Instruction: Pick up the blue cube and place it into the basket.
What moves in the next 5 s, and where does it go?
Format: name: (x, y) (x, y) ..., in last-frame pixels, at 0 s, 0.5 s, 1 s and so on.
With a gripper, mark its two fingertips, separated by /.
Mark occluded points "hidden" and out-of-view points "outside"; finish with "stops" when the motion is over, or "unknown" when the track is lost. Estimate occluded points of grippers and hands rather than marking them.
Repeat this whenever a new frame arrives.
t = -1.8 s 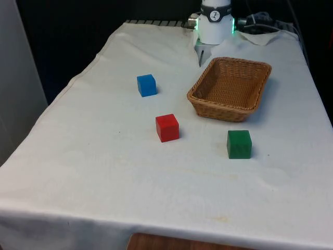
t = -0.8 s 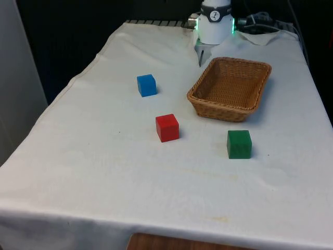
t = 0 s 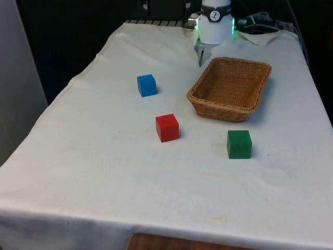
black two-finger gripper: (149, 15)/(184, 16) (142, 27)/(175, 28) (135, 34)/(167, 34) (130, 40)/(162, 40) (129, 48)/(161, 47) (129, 56)/(159, 55) (128, 63)/(158, 61) (128, 70)/(158, 68) (127, 80)/(157, 77) (128, 85)/(157, 82) (131, 87)/(153, 85)

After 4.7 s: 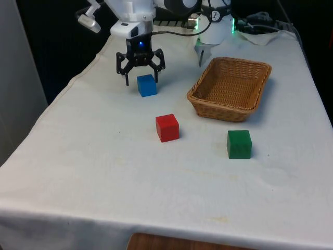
blue cube: (147, 85) (143, 86) (143, 81) (143, 75) (143, 69) (145, 67) (148, 65) (156, 63) (169, 58) (182, 54) (198, 54)
black two-finger gripper: (127, 86)/(157, 83) (133, 88)/(151, 86) (133, 82)/(152, 81) (133, 76)/(152, 75) (133, 71)/(152, 70) (135, 69)/(155, 68) (138, 67)/(158, 66) (146, 64)/(167, 63) (159, 60)/(180, 59) (171, 57)/(193, 55) (187, 57)/(208, 55)

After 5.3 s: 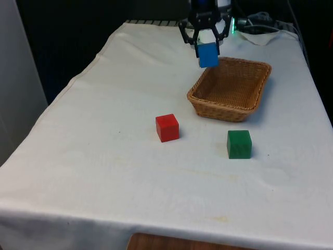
blue cube: (208, 55) (222, 61) (225, 65) (227, 71) (228, 79) (227, 85) (226, 88) stops
black two-finger gripper: (197, 58)/(219, 55) (211, 64)/(233, 61) (214, 67)/(235, 66) (217, 72)/(237, 71) (217, 80)/(238, 80) (216, 86)/(237, 85) (215, 88)/(236, 87) (211, 80)/(237, 79) (207, 72)/(237, 72) (200, 62)/(234, 62) (190, 48)/(225, 49)

